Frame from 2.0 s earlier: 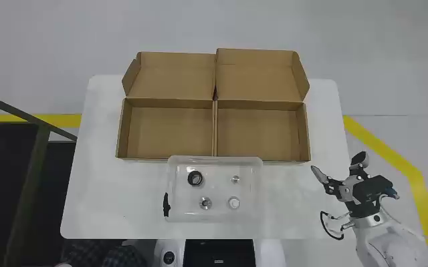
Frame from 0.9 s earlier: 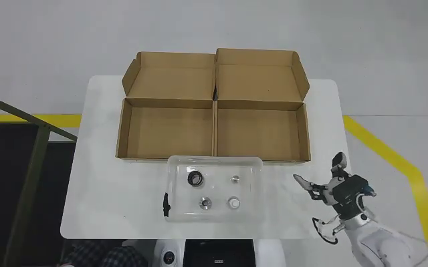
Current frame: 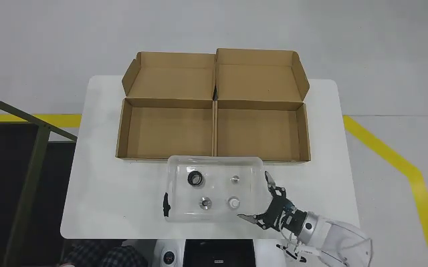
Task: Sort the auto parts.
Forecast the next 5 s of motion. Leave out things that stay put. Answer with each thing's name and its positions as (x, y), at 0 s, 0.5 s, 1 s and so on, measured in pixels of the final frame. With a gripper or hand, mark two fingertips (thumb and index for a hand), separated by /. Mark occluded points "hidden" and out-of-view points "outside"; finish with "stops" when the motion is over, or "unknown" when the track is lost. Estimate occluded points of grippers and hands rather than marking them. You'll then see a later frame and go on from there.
white plastic bottle: (233, 202) (233, 202) (233, 202) (232, 201) (231, 199) (231, 196) (231, 191) (231, 191) (232, 193) stops
robot's right gripper: (238, 217)/(262, 173) (228, 222)/(249, 178) (226, 215)/(241, 183) (227, 209)/(237, 189) (226, 206)/(232, 193) (230, 199)/(236, 187) (229, 195)/(235, 184) (225, 209)/(242, 175) (232, 223)/(248, 171) (236, 219)/(243, 165) (236, 219)/(243, 165)

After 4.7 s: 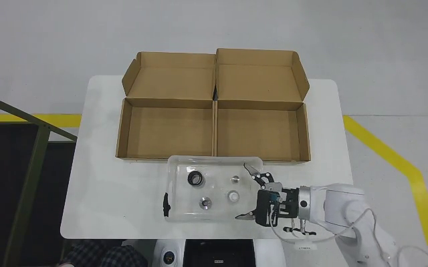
white plastic bottle: (233, 196) (233, 196) (233, 196) (233, 196) (232, 195) (228, 192) (230, 178) (241, 155) (248, 144) (245, 140) (237, 134)
robot's right gripper: (236, 219)/(243, 165) (233, 219)/(238, 167) (227, 217)/(231, 170) (230, 212)/(234, 178) (228, 203)/(229, 189) (225, 204)/(227, 189) (224, 182)/(227, 167) (238, 156)/(242, 141) (246, 149)/(252, 135) (238, 144)/(246, 131) (228, 138)/(236, 126)

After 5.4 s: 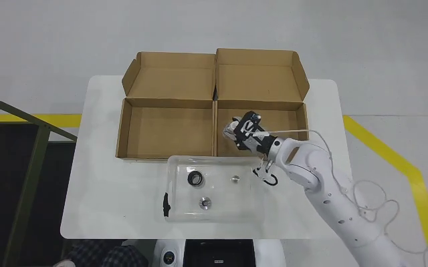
small vial with silver cap: (235, 180) (235, 180) (235, 180) (235, 180) (235, 180) (235, 180) (235, 180) hidden hidden (221, 180) (222, 170)
robot's right gripper: (225, 132)/(232, 121) (223, 130)/(231, 121) (217, 137)/(239, 109) (215, 169)/(236, 126) (217, 196)/(233, 150) (220, 207)/(231, 162) (227, 202)/(236, 166) (230, 190)/(236, 171) (228, 183)/(229, 179) (216, 183)/(217, 179) (221, 171)/(222, 167)

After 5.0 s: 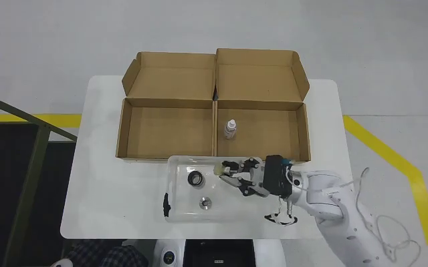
small vial with silver cap: (222, 170) (239, 147) (246, 143) (256, 140) (257, 134) hidden hidden hidden (249, 133) stops
robot's right gripper: (221, 171)/(222, 167) (239, 147)/(240, 143) (246, 142)/(249, 138) (252, 140)/(254, 137) (253, 134)/(255, 131) (248, 134)/(249, 131) (242, 138)/(249, 128) (237, 142)/(257, 116) (231, 165)/(249, 130) (216, 200)/(226, 160) (212, 208)/(216, 174)

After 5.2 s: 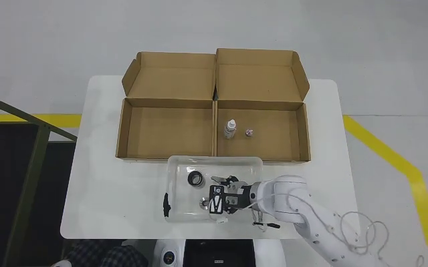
silver metal cylinder: (205, 203) (205, 203) hidden hidden hidden (229, 167) (241, 158) (252, 146) (247, 145) (226, 148) (208, 139)
robot's right gripper: (212, 210)/(215, 176) (210, 212)/(211, 183) (205, 213)/(204, 190) (202, 208)/(202, 196) (202, 202)/(203, 190) (211, 185)/(213, 172) (236, 162)/(240, 148) (247, 149)/(251, 136) (243, 149)/(248, 135) (220, 153)/(225, 140) (201, 143)/(206, 132)

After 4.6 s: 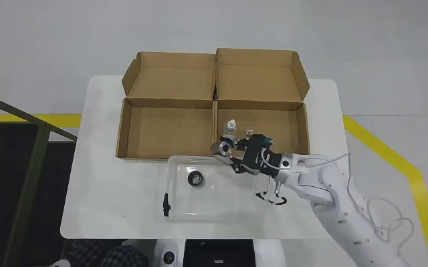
silver metal cylinder: (221, 149) (205, 137) hidden hidden hidden hidden hidden (197, 126) stops
operator's hand: outside outside outside outside outside (49, 258)/(70, 255) (53, 262)/(68, 264) outside outside outside outside
robot's right gripper: (215, 153)/(219, 140) (198, 140)/(204, 129) (193, 126)/(199, 116) (190, 124)/(196, 116) (190, 125)/(196, 116) (189, 129)/(197, 116) (178, 134)/(188, 115) (180, 161)/(189, 138) (189, 187)/(195, 163) (192, 192)/(198, 167) (191, 193)/(198, 166)

